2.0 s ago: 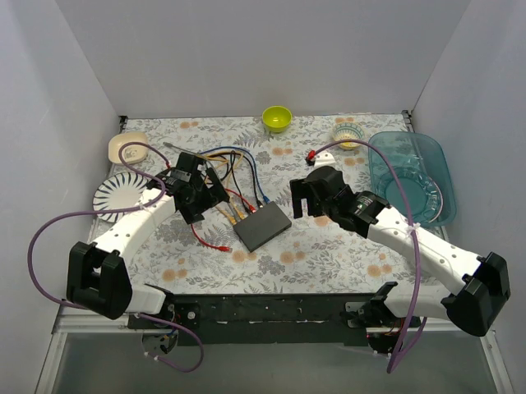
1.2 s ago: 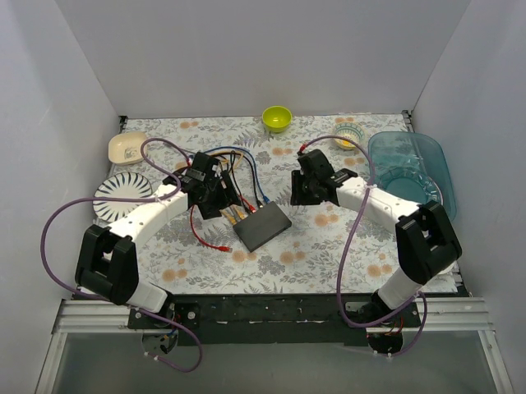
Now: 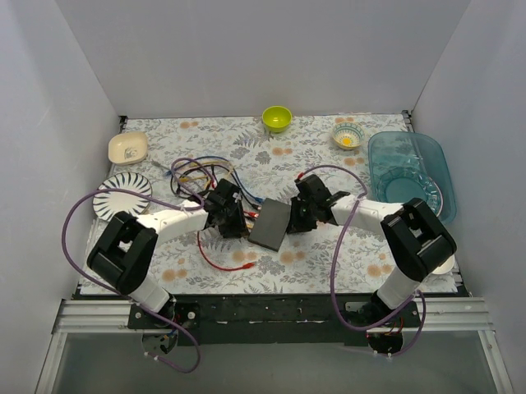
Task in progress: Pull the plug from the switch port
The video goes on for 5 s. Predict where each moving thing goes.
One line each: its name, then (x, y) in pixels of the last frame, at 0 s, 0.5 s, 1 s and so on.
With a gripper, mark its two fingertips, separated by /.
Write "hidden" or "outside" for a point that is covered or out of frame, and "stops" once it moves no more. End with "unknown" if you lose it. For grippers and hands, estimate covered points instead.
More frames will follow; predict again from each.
black network switch: (270, 224) (273, 217) (273, 217) (273, 217) (274, 212) (277, 202) (280, 192) (276, 193) (263, 195) (251, 195) (251, 195)
blue ethernet cable: (220, 167) (200, 182) (205, 184) (205, 184) (211, 198) (221, 226) (231, 254) (222, 262) (205, 267) (198, 268) (198, 268)
red ethernet cable: (222, 240) (233, 241) (233, 241) (233, 241) (251, 234) (284, 219) (318, 204) (317, 208) (298, 216) (288, 214) (288, 214)
yellow ethernet cable: (210, 188) (204, 207) (205, 212) (205, 212) (226, 219) (266, 233) (307, 248) (309, 254) (297, 260) (292, 261) (292, 261)
gray ethernet cable: (200, 190) (191, 195) (191, 197) (191, 197) (214, 210) (261, 236) (307, 261) (312, 275) (295, 281) (288, 280) (288, 280)
thick black ethernet cable: (205, 180) (201, 199) (200, 207) (200, 207) (223, 217) (270, 238) (317, 258) (318, 259) (301, 261) (292, 259) (292, 259)
thin black ethernet cable: (203, 185) (201, 203) (200, 211) (200, 211) (225, 219) (274, 235) (324, 252) (326, 254) (310, 258) (301, 256) (300, 256)
robot's left gripper: (242, 236)/(249, 234) (255, 230)/(270, 228) (229, 180)/(243, 174) (254, 182)/(265, 178) (264, 195)/(274, 192) (260, 194)/(270, 191) (268, 214)/(279, 211) (248, 215)/(259, 210) (244, 229)/(255, 224) (221, 214)/(235, 207) (225, 197)/(246, 180)
robot's right gripper: (288, 230)/(290, 230) (295, 204)/(297, 204) (291, 232)/(293, 231) (282, 245)/(282, 245) (280, 242)/(280, 242) (303, 211)/(303, 211) (301, 180)/(302, 181) (307, 205)/(308, 206) (284, 218)/(285, 218) (285, 212)/(290, 212) (281, 206)/(303, 207)

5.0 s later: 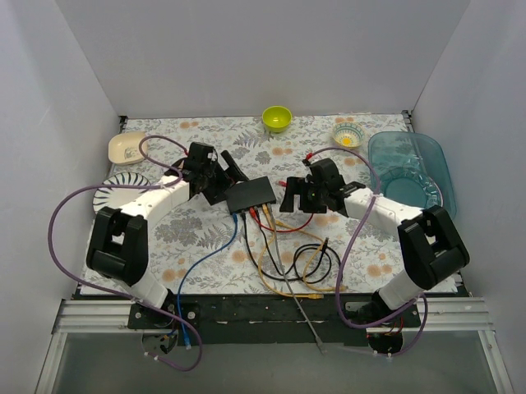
gray ethernet cable: (288, 280) (288, 280) (288, 280) (288, 280) (288, 280) (288, 279) (288, 281) (294, 293) (300, 286) stops
robot's left gripper: (229, 197)/(249, 179) (253, 193)/(260, 187) (255, 196)/(258, 192) (255, 198)/(258, 195) (255, 199)/(258, 195) (256, 201)/(260, 198) (259, 209)/(262, 205) (260, 206)/(263, 202) (252, 192)/(256, 187) (246, 198)/(250, 193) (244, 197)/(247, 192)
robot's right gripper: (281, 208)/(302, 209) (274, 199)/(288, 204) (272, 207)/(281, 211) (268, 202)/(274, 206) (268, 202)/(271, 205) (267, 203)/(268, 204) (269, 208)/(269, 209) (284, 216)/(285, 216) (272, 197)/(284, 200) (267, 209)/(273, 211) (297, 199)/(310, 204)

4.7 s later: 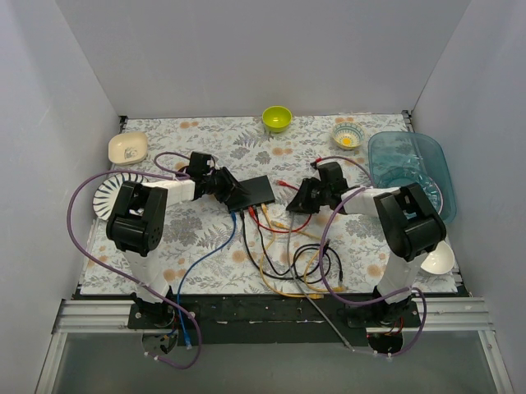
red ethernet cable: (286, 214) (286, 214) (286, 214) (286, 214) (286, 214) (286, 213) (286, 213) (286, 214) (289, 217) (295, 221) (289, 218)
yellow ethernet cable: (292, 261) (292, 261) (292, 261) (292, 261) (292, 261) (292, 261) (292, 261) (292, 262) (295, 264) (305, 264) (303, 263)
gray ethernet cable: (300, 287) (303, 286) (303, 286) (303, 286) (303, 286) (303, 286) (303, 286) (304, 286) (308, 288) (319, 293) (319, 293)
robot's left gripper: (245, 198)/(249, 193) (242, 197)/(246, 192) (242, 197)/(246, 192) (242, 197)/(246, 192) (242, 197)/(246, 192) (243, 199)/(247, 194) (243, 202)/(247, 197) (260, 207)/(264, 202) (261, 207)/(265, 202) (255, 192)/(259, 186) (244, 196)/(248, 190)
robot's right gripper: (287, 208)/(289, 209) (292, 186)/(308, 190) (259, 211)/(268, 214) (260, 203)/(267, 207) (262, 202)/(267, 205) (263, 203)/(266, 206) (264, 205)/(264, 205) (266, 209)/(266, 209) (273, 221)/(273, 221) (294, 201)/(303, 206) (262, 207)/(271, 210)

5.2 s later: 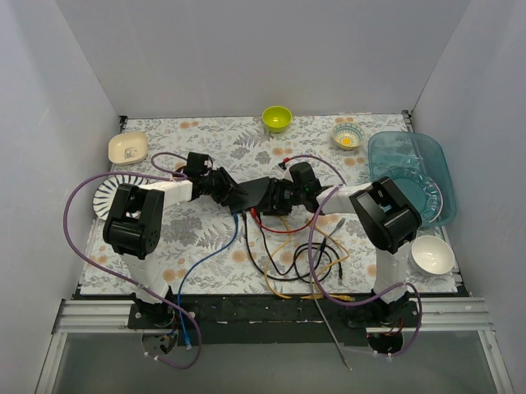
thin black ethernet cable: (300, 256) (300, 256) (300, 256) (300, 257) (302, 258) (309, 257) (314, 256) stops
robot's left gripper: (242, 199)/(247, 193) (240, 199)/(245, 193) (240, 200)/(245, 194) (247, 206)/(251, 200) (255, 209)/(259, 204) (248, 199)/(252, 193) (244, 193)/(248, 186) (241, 197)/(246, 191) (240, 197)/(245, 191) (240, 197)/(245, 191) (242, 207)/(247, 201)
robot's right gripper: (256, 210)/(264, 212) (254, 207)/(259, 210) (256, 206)/(258, 209) (257, 209)/(257, 209) (261, 220)/(261, 220) (297, 208)/(300, 210) (260, 188)/(269, 191) (250, 208)/(257, 211) (250, 203)/(253, 207) stops

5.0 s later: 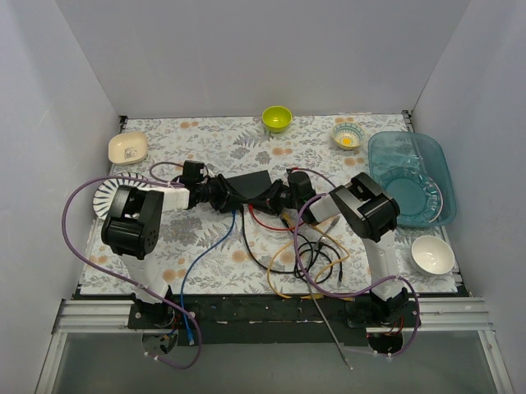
red ethernet cable: (285, 213) (287, 219) (331, 215) (287, 199) (307, 207) (315, 210) stops
robot's left gripper: (242, 205)/(246, 199) (246, 204)/(250, 198) (241, 196)/(245, 189) (232, 203)/(237, 196) (224, 206)/(229, 199) (224, 206)/(229, 198) (228, 212)/(232, 205) (231, 205)/(234, 200) (232, 205)/(233, 202) stops
robot's right gripper: (250, 203)/(251, 204) (255, 215)/(255, 216) (292, 196)/(299, 200) (260, 173)/(260, 173) (281, 192)/(282, 193) (282, 186)/(292, 188) (252, 184)/(252, 184) (249, 185)/(249, 185) (248, 185)/(248, 185) (249, 190)/(249, 190) (247, 201)/(247, 201)

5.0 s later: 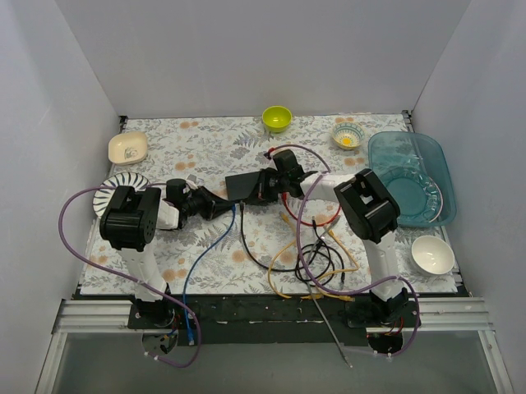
black network switch: (249, 186) (240, 188) (238, 186) (238, 190) (238, 200) (242, 204) (242, 204) (242, 204) (257, 198) (261, 195) (261, 195)
blue ethernet cable: (199, 267) (201, 271) (203, 272) (200, 274) (189, 279) stops
thick black ethernet cable: (290, 256) (290, 256) (290, 255) (288, 255) (282, 258) (279, 260) (279, 260) (279, 260) (278, 256) stops
thin black ethernet cable: (317, 259) (317, 259) (317, 258) (316, 258) (313, 258) (310, 258) (310, 258) (310, 258) (307, 258) stops
robot's left gripper: (232, 206)/(233, 204) (229, 215)/(230, 213) (237, 217)/(237, 215) (239, 221)/(240, 219) (214, 214)/(221, 205) (223, 214)/(228, 207) (214, 211)/(219, 204) (209, 213)/(214, 206) (233, 193)/(237, 187) (226, 186)/(231, 178) (235, 205)/(239, 198)
robot's right gripper: (247, 201)/(247, 201) (245, 203)/(245, 203) (240, 158)/(244, 159) (244, 164)/(247, 165) (255, 184)/(258, 185) (259, 176)/(261, 177) (248, 206)/(248, 206) (274, 203)/(274, 203) (278, 213)/(278, 213) (274, 182)/(275, 182) (256, 190)/(256, 191)

